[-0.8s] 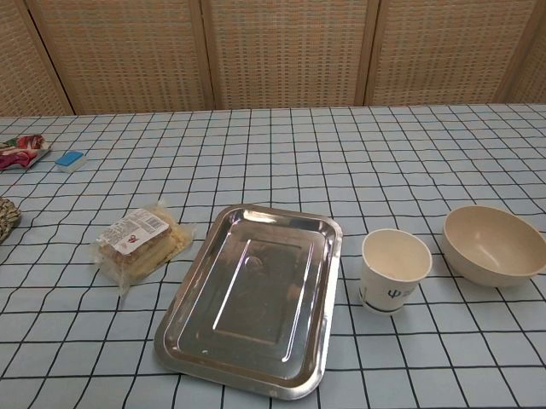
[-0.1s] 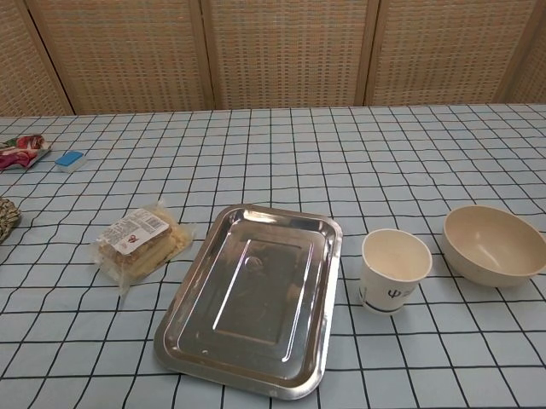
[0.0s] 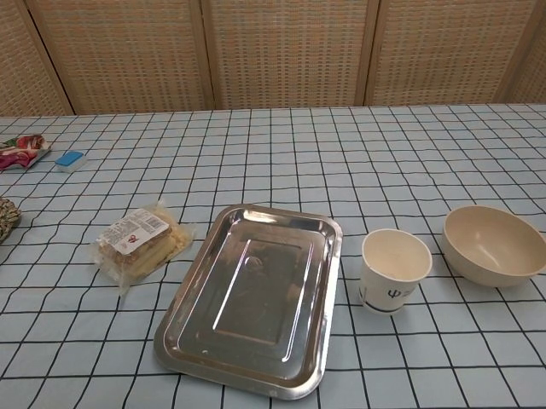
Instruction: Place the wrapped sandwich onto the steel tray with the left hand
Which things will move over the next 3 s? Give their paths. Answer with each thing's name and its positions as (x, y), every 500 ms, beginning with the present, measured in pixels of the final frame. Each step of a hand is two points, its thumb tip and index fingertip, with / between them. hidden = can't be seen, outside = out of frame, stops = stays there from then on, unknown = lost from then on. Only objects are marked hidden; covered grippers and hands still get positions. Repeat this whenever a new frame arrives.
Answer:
wrapped sandwich: (142, 245) (142, 245) (143, 245) (149, 225) (216, 213) (292, 273) (289, 272)
left robot hand: outside (46, 253)/(121, 170) (102, 269)/(172, 200) (121, 248)/(174, 194) (184, 237)/(238, 179) (246, 269)/(310, 179) (138, 212)/(192, 112)

